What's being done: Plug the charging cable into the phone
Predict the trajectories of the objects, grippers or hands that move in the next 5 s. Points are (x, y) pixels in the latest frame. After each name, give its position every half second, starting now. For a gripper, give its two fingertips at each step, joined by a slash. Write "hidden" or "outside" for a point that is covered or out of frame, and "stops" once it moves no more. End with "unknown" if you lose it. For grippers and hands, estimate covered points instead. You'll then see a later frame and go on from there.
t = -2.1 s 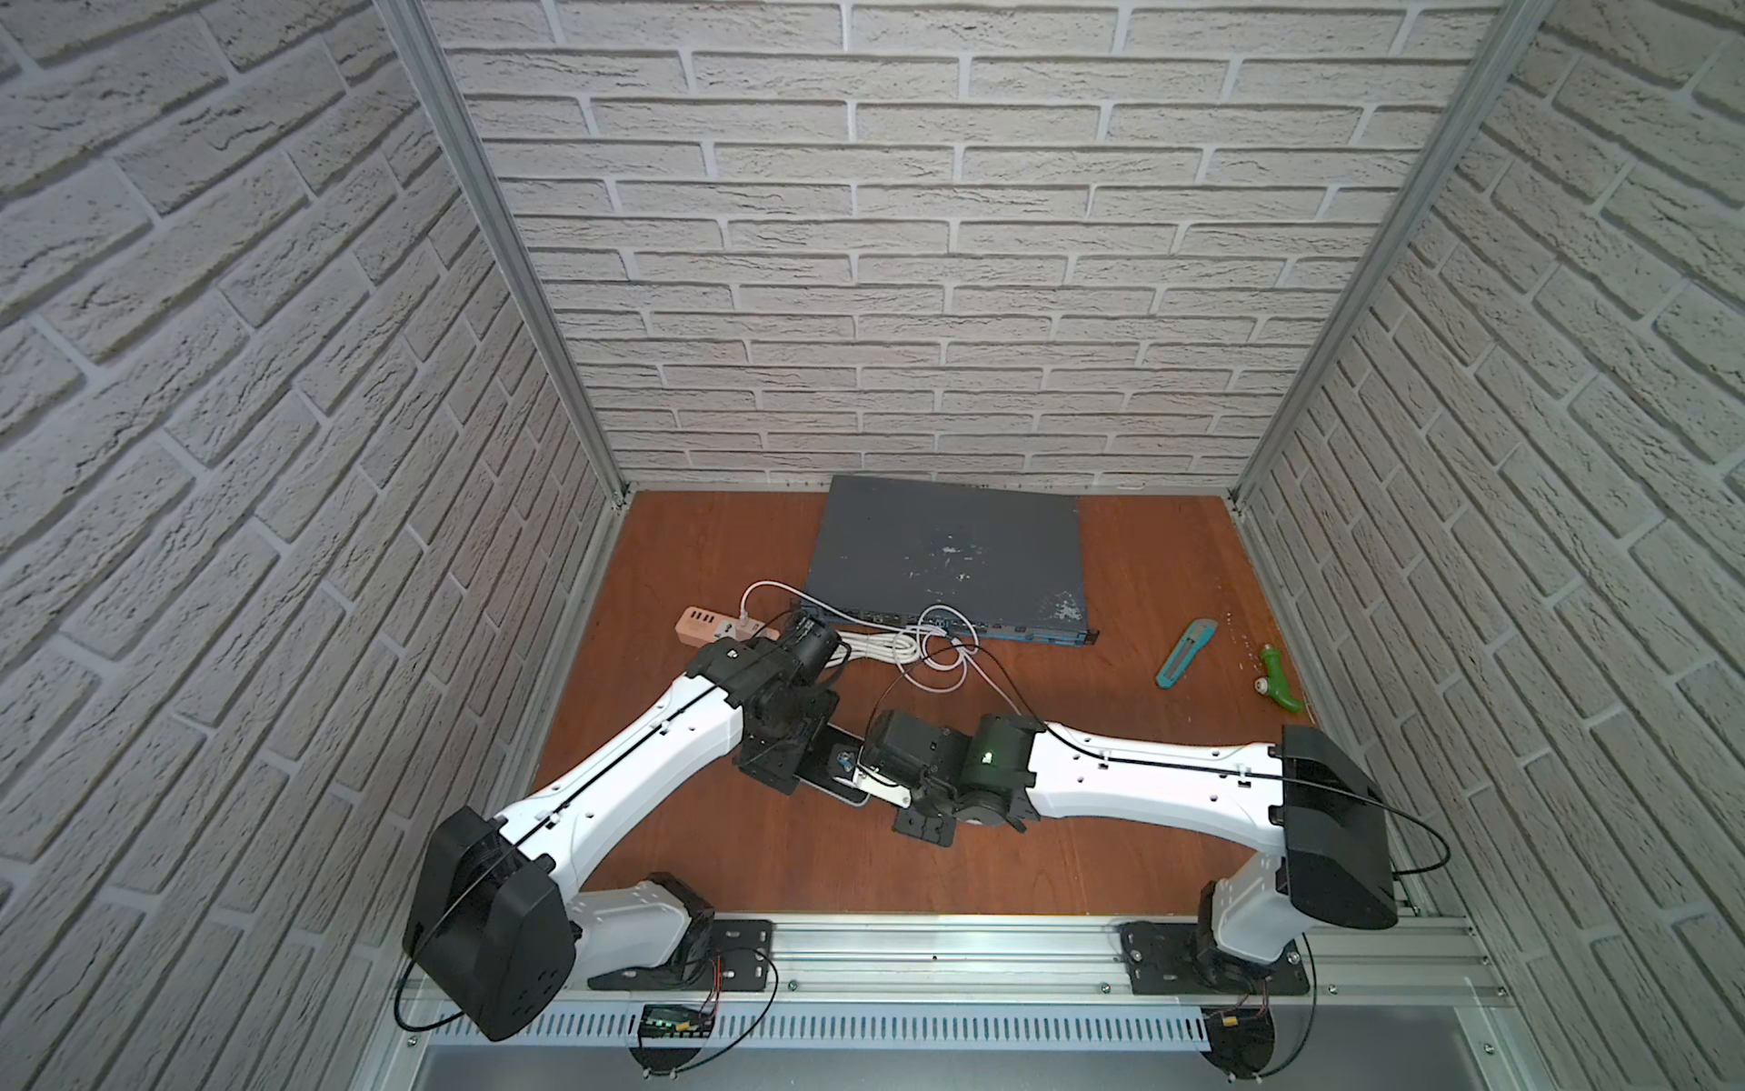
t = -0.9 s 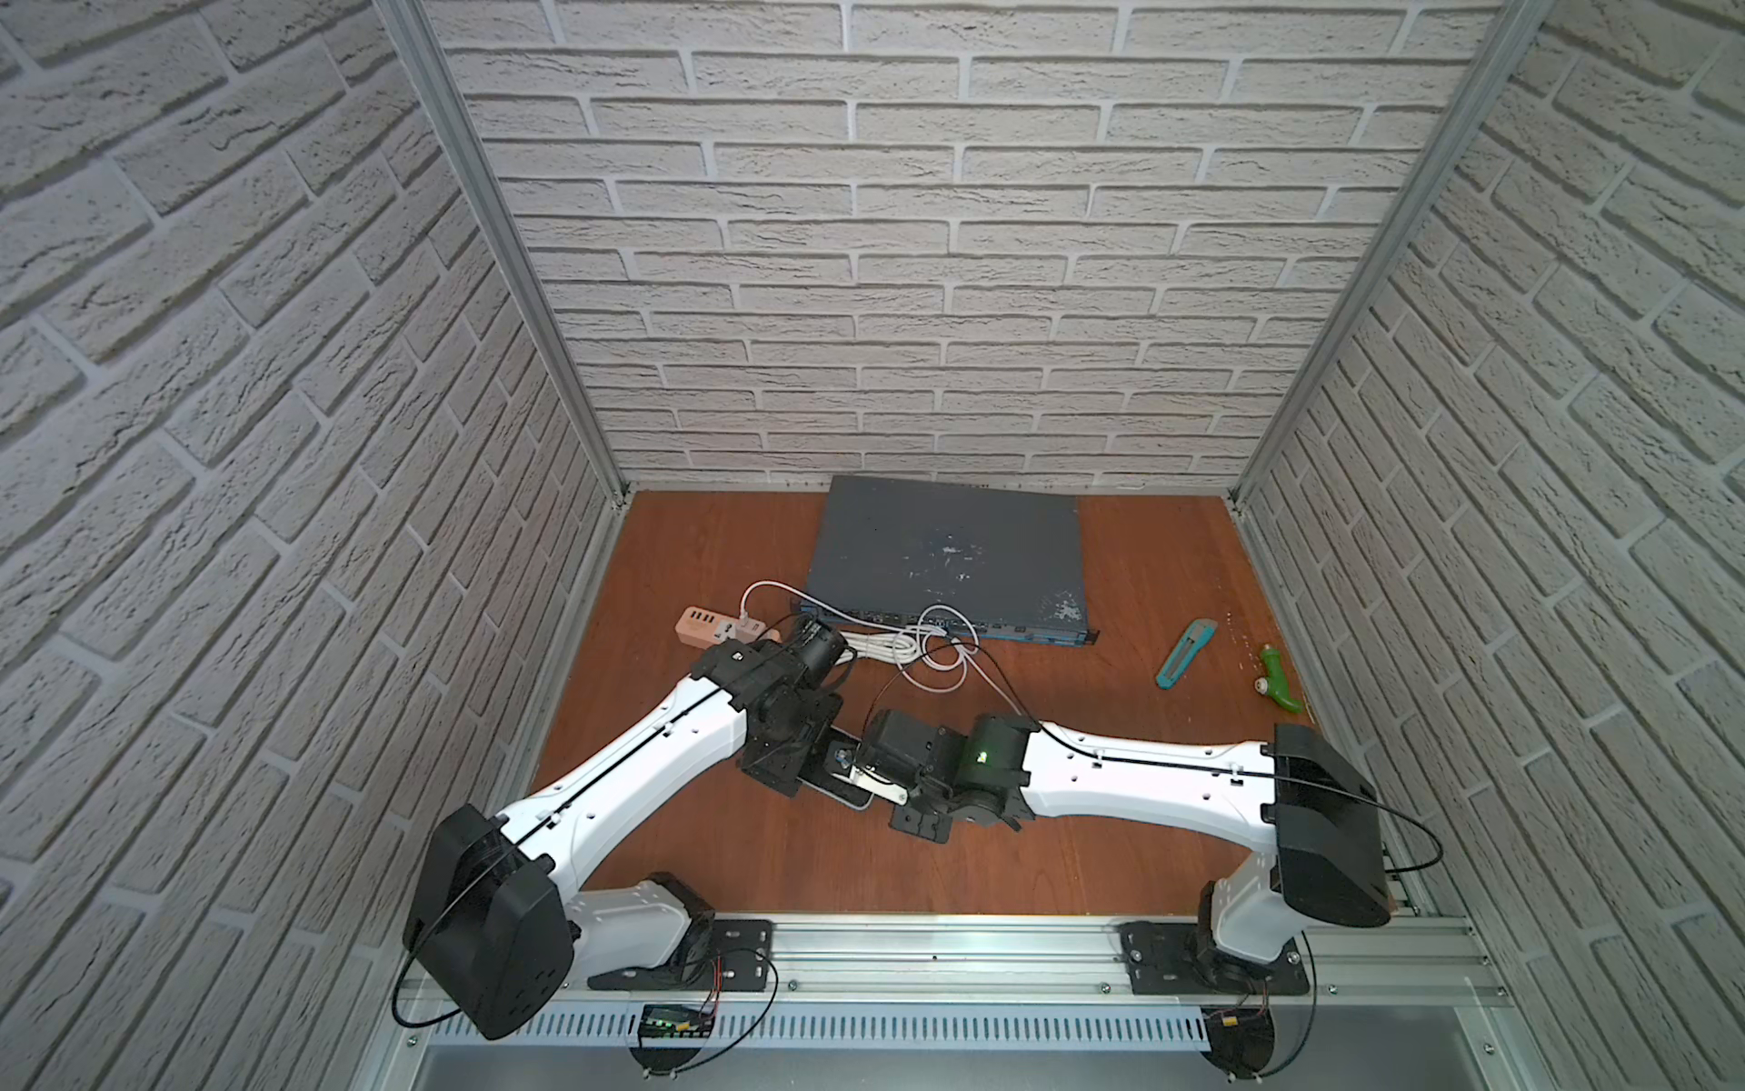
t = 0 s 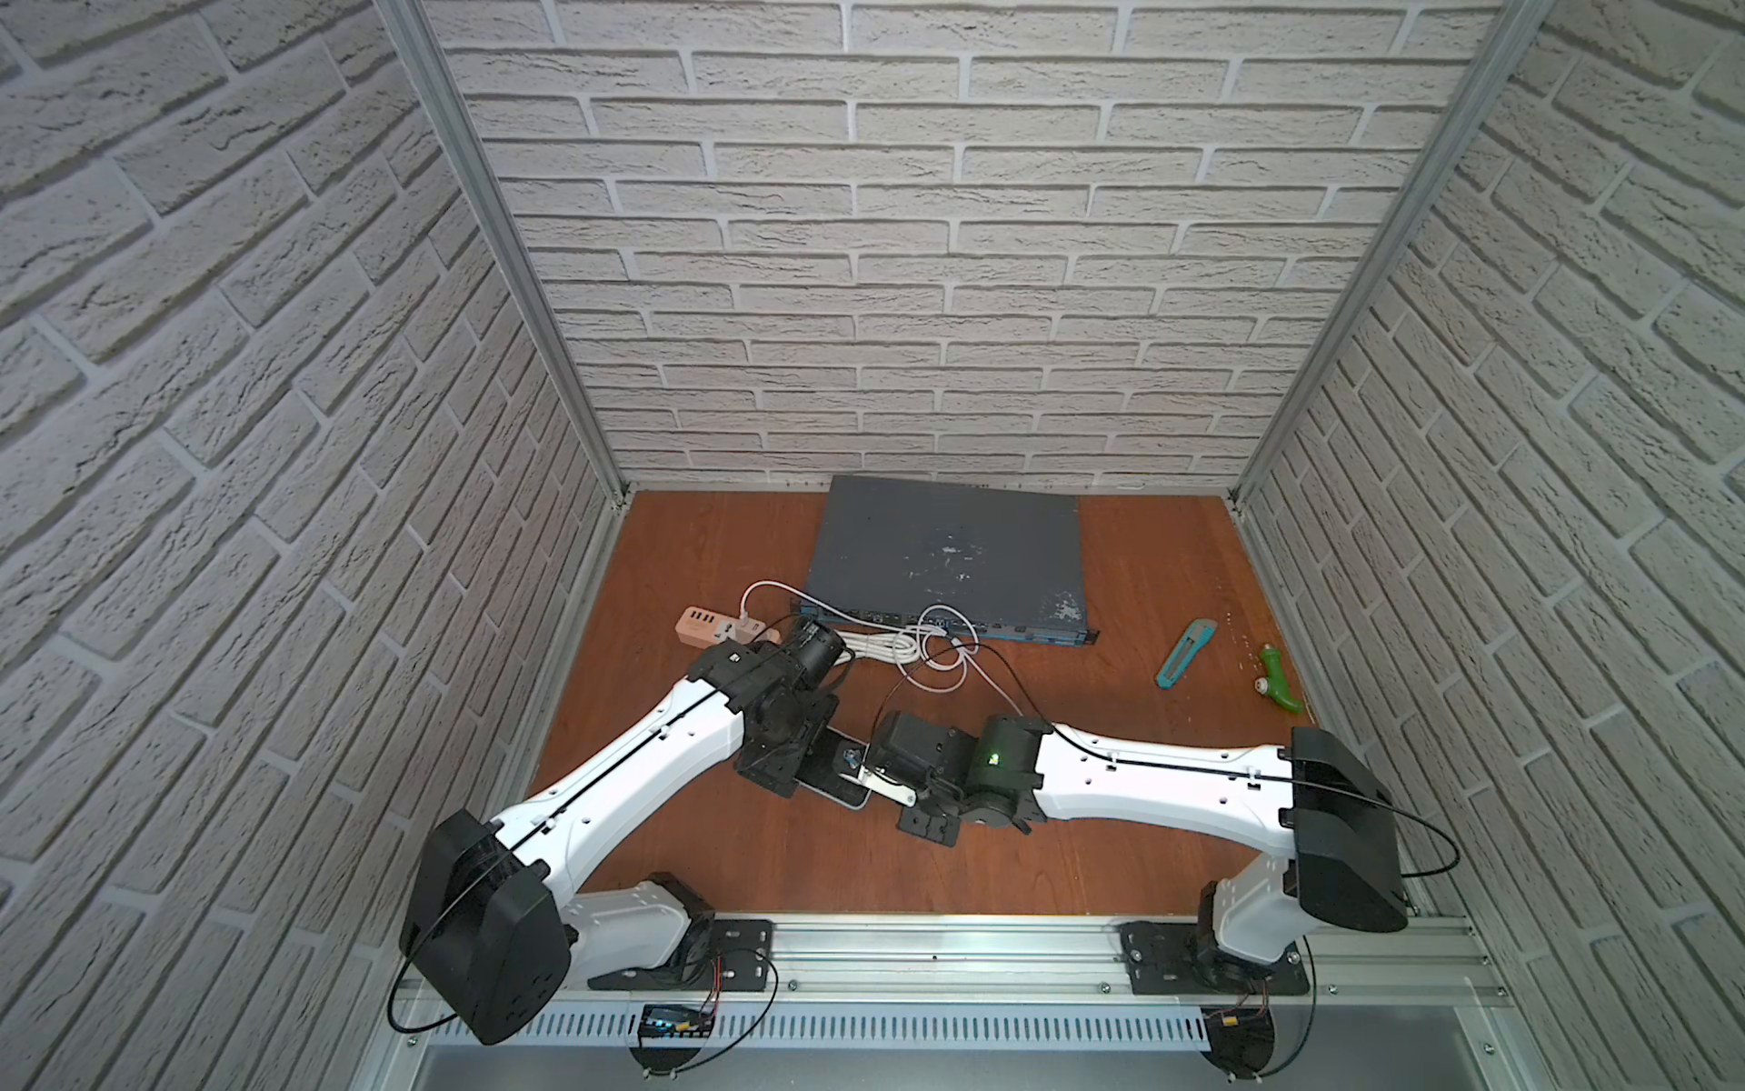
robot's right gripper: (910, 796)/(912, 792) (909, 801)/(910, 796) (904, 799)/(905, 795) (902, 798)/(903, 794) (901, 795)/(903, 790) (901, 792)/(902, 787) (902, 793)/(903, 788) (900, 792)/(902, 788) (901, 789)/(903, 785) (890, 784)/(900, 761) (878, 785)/(914, 716)

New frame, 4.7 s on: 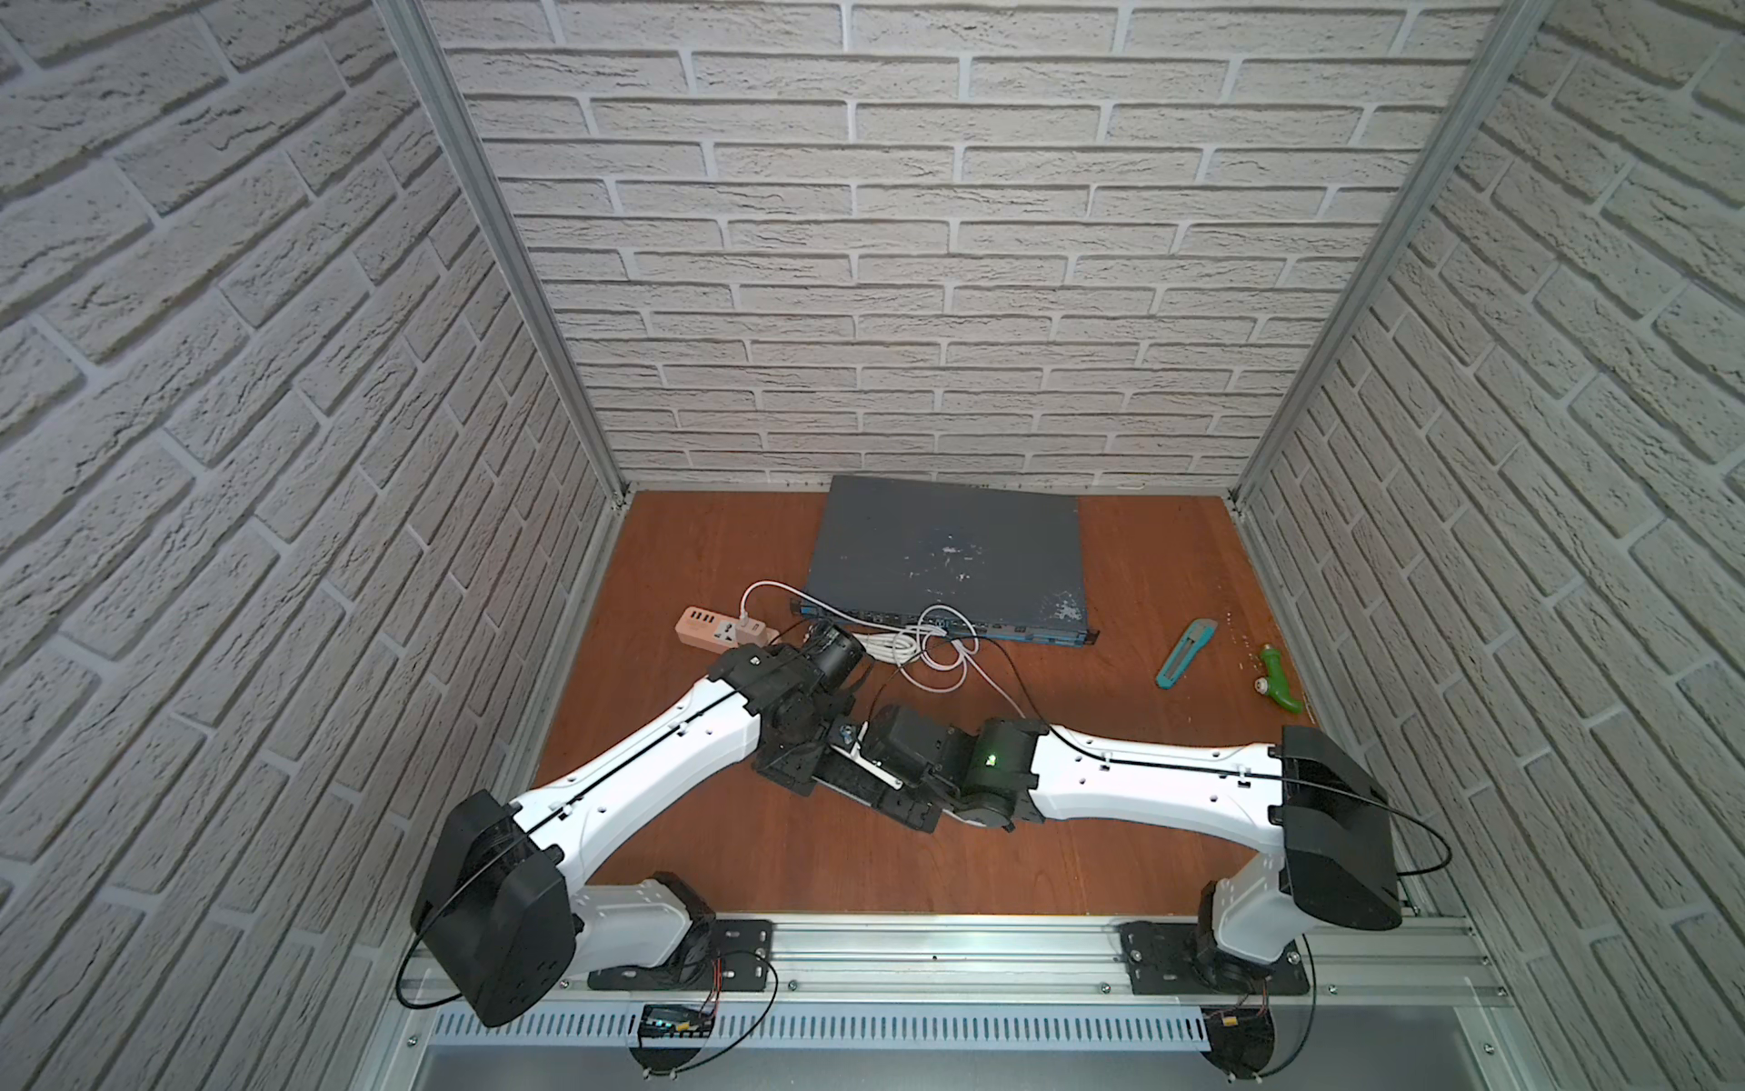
black smartphone: (842, 761) (855, 749) (867, 736) (872, 737) (875, 741) (878, 745) (881, 751) stops
robot's left gripper: (808, 776)/(834, 721) (812, 770)/(838, 715) (828, 752)/(857, 701) (839, 742)/(870, 695) (843, 739)/(878, 697) (845, 747)/(882, 710) (849, 752)/(887, 717) (854, 757)/(893, 725) stops
robot's right gripper: (885, 791)/(905, 746) (885, 769)/(926, 703) (954, 700)/(1007, 660) (1008, 665)/(1063, 659) (1025, 643)/(1077, 646) (1031, 647)/(1081, 652) stops

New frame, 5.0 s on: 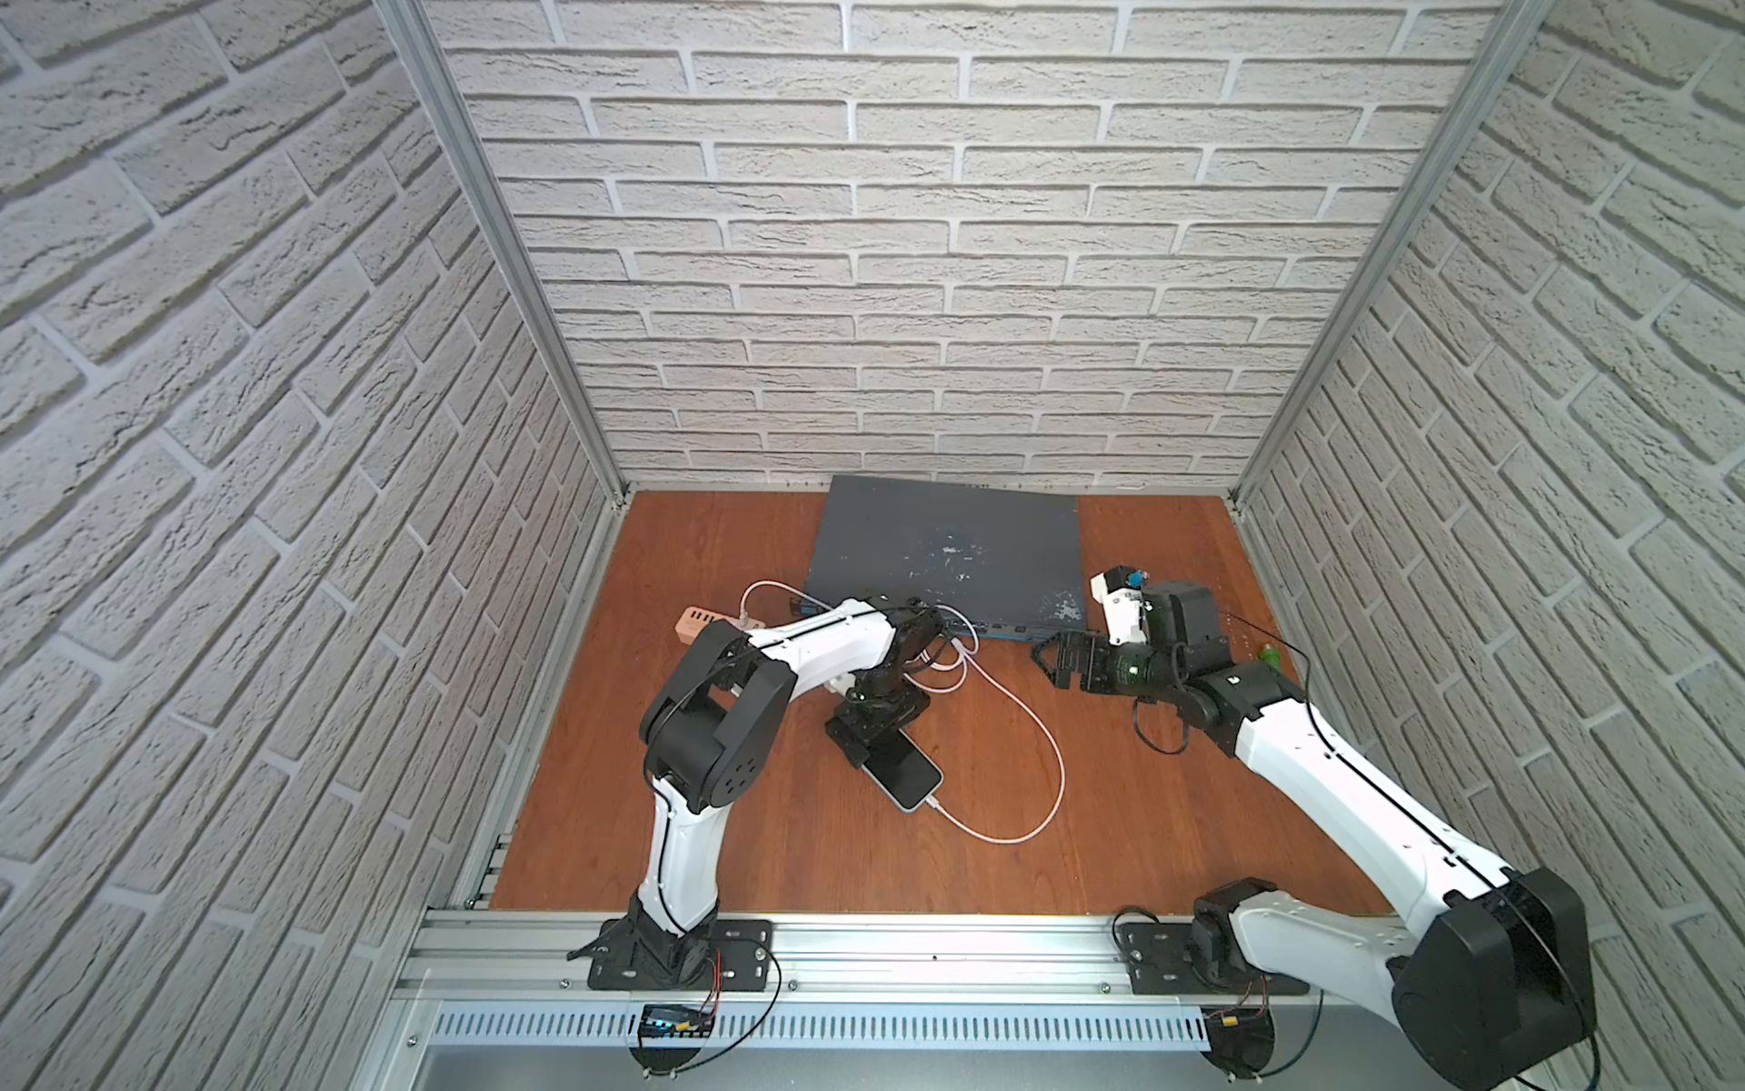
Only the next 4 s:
robot's left gripper: (859, 764)/(903, 728) (858, 768)/(905, 728) (838, 752)/(892, 716) (775, 703)/(840, 665) (701, 682)/(773, 649) (663, 683)/(736, 649) (642, 679)/(713, 644) (610, 704)/(679, 671) (666, 653)/(728, 641)
robot's right gripper: (1034, 651)/(1085, 657) (1034, 652)/(1085, 657) (1036, 651)/(1089, 656) (1067, 614)/(1125, 622) (1142, 590)/(1201, 613) (1152, 626)/(1213, 646) (1137, 639)/(1195, 652) (1108, 635)/(1166, 635) (1109, 636)/(1168, 637)

